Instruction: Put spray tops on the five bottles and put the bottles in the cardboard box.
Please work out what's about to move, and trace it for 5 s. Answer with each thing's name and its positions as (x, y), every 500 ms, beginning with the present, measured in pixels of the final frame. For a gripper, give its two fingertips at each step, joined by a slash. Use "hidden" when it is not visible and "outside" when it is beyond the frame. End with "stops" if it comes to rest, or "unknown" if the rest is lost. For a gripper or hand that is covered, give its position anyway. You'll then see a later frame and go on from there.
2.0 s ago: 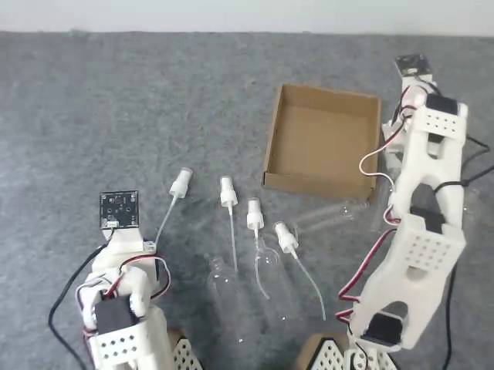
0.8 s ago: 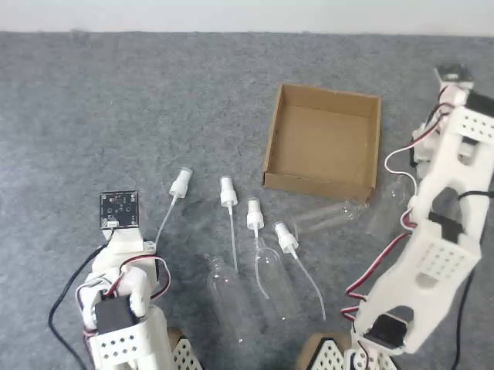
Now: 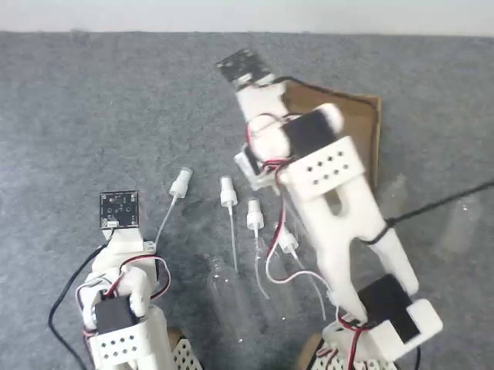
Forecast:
white spray top with tube: (291, 204) (246, 208) (217, 210) (212, 213) (208, 215) stops
left gripper: (126, 261)/(134, 261) (126, 261)/(134, 261) (126, 261)/(134, 261) (126, 261)/(134, 261) (126, 261)/(134, 261) (126, 261)/(134, 261) (126, 261)/(134, 261) (126, 261)/(134, 261) (123, 257)/(132, 258) (120, 253)/(131, 255) (107, 234)/(126, 238)
right gripper: (272, 171)/(283, 165) (234, 178)/(246, 174) (221, 180)/(234, 177) (245, 175)/(261, 170) (269, 171)/(289, 164) (314, 173)/(335, 167) (388, 186)/(411, 186) (462, 199)/(486, 205) (459, 204)/(484, 210) (457, 210)/(482, 214) (452, 217)/(477, 220)

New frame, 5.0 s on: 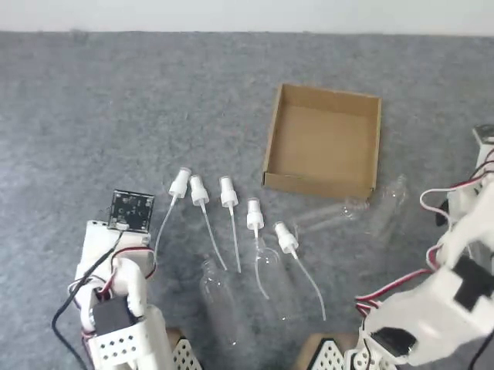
white spray top with tube: (205, 216) (205, 216) (206, 216) (209, 216) stops
white spray top with tube: (171, 210) (171, 210) (171, 210) (173, 211) (175, 213) (175, 214) (175, 214) (175, 213) (174, 210) (170, 197) hidden
left gripper: (107, 234)/(126, 238) (106, 185)/(129, 195) (130, 169)/(155, 179) (143, 165)/(166, 175) (155, 160)/(176, 170) (163, 163)/(184, 172) (168, 169)/(190, 179) (174, 176)/(195, 185) (182, 177)/(194, 184) (171, 169)/(183, 174) (159, 189)/(172, 192)
right gripper: (452, 217)/(477, 220) (451, 234)/(476, 233) (451, 234)/(476, 233) (449, 235)/(475, 234) (448, 237)/(474, 235) (448, 237)/(473, 235) (448, 237)/(473, 235) (448, 238)/(473, 235) (448, 238)/(474, 236) (448, 238)/(475, 236) (448, 238)/(478, 239)

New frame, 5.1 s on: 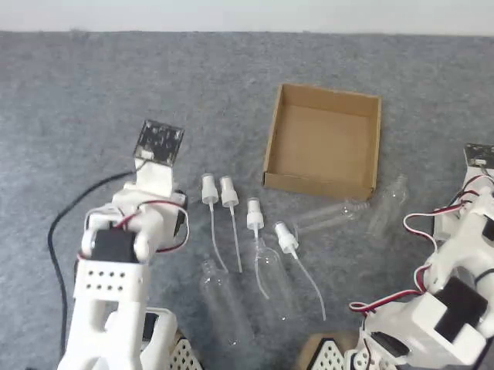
white spray top with tube: hidden hidden hidden hidden hidden hidden hidden (132, 148) (132, 138) (152, 141) (173, 145)
clear plastic bottle: (460, 251) (459, 249) (458, 247) hidden hidden hidden hidden (286, 171) (238, 222) (232, 222) (226, 222)
left gripper: (157, 193)/(170, 196) (157, 197)/(170, 200) (157, 197)/(170, 200) (157, 197)/(170, 200) (157, 197)/(170, 200) (157, 196)/(170, 199) (149, 180)/(165, 182) (114, 115)/(142, 112) (106, 98)/(139, 93) (131, 105)/(161, 101) (157, 111)/(182, 110)
right gripper: (448, 237)/(479, 239) (439, 233)/(470, 227) (444, 235)/(470, 226) (455, 225)/(480, 220) (465, 216)/(489, 214) (465, 195)/(492, 195) (423, 170)/(453, 166) (260, 169)/(290, 147) (207, 214)/(231, 188) (198, 222)/(221, 191) (189, 230)/(211, 193)

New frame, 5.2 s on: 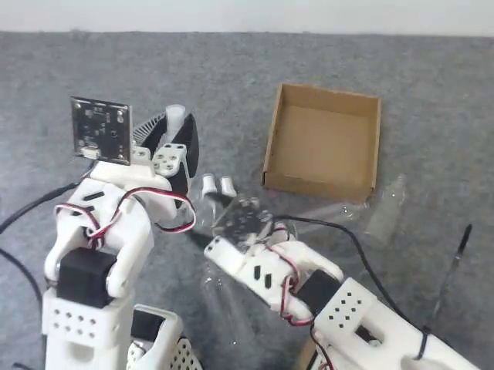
white spray top with tube: (181, 146) (190, 156) (199, 176) (203, 181) (205, 184) (205, 184) (221, 170) (250, 91) (207, 109) (232, 107) (257, 105)
clear plastic bottle: (224, 222) (228, 211) (229, 210) (230, 210) (230, 210) (230, 210) (244, 193) (263, 128) (223, 140) (245, 138) (267, 135)
left gripper: (167, 113)/(191, 113) (177, 129)/(199, 129) (181, 147)/(206, 150) (163, 126)/(193, 131) (147, 110)/(176, 113) (171, 133)/(198, 138) (147, 126)/(179, 131) (169, 163)/(204, 165) (197, 172)/(235, 198) (194, 170)/(235, 192) (190, 168)/(235, 185)
right gripper: (186, 233)/(207, 193) (185, 207)/(208, 176) (187, 203)/(210, 173) (187, 200)/(211, 173) (187, 200)/(211, 173) (187, 200)/(211, 173) (205, 182)/(231, 159) (228, 110)/(265, 92) (191, 133)/(228, 114) (211, 125)/(249, 109) (231, 117)/(271, 104)

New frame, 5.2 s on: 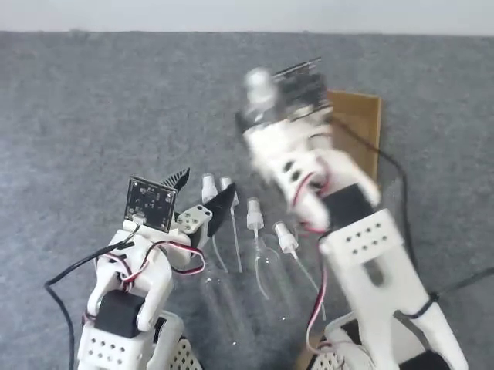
white spray top with tube: (266, 105) (312, 74) (306, 74) (304, 78) (303, 80) hidden hidden hidden hidden (304, 83) (304, 83)
clear plastic bottle: (274, 134) (311, 97) (305, 97) (302, 101) (302, 104) hidden hidden hidden hidden (302, 106) (302, 106)
left gripper: (189, 167)/(235, 183) (190, 168)/(225, 177) (190, 168)/(222, 176) stops
right gripper: (238, 114)/(278, 102) (288, 76)/(327, 71) (287, 75)/(320, 71) (285, 80)/(318, 76) (283, 83)/(321, 78) (283, 74)/(326, 67) (286, 53)/(333, 47) (289, 31)/(339, 27) (312, 97)/(358, 95) (337, 170)/(377, 170) (325, 202)/(358, 210)

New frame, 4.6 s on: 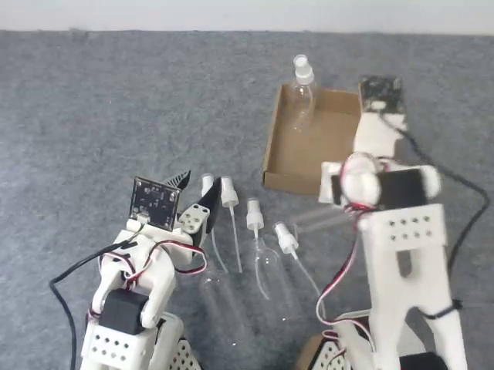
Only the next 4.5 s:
clear plastic bottle: (330, 217) (330, 217) (330, 217) (330, 217) hidden hidden hidden hidden hidden (386, 220)
right gripper: (343, 189)/(382, 190) (318, 207)/(349, 217) (316, 204)/(344, 220) (310, 213)/(335, 230) (332, 219)/(357, 230) (353, 225)/(378, 231) (374, 231)/(400, 231) (392, 218)/(418, 220) (409, 206)/(436, 210) (427, 193)/(454, 199)

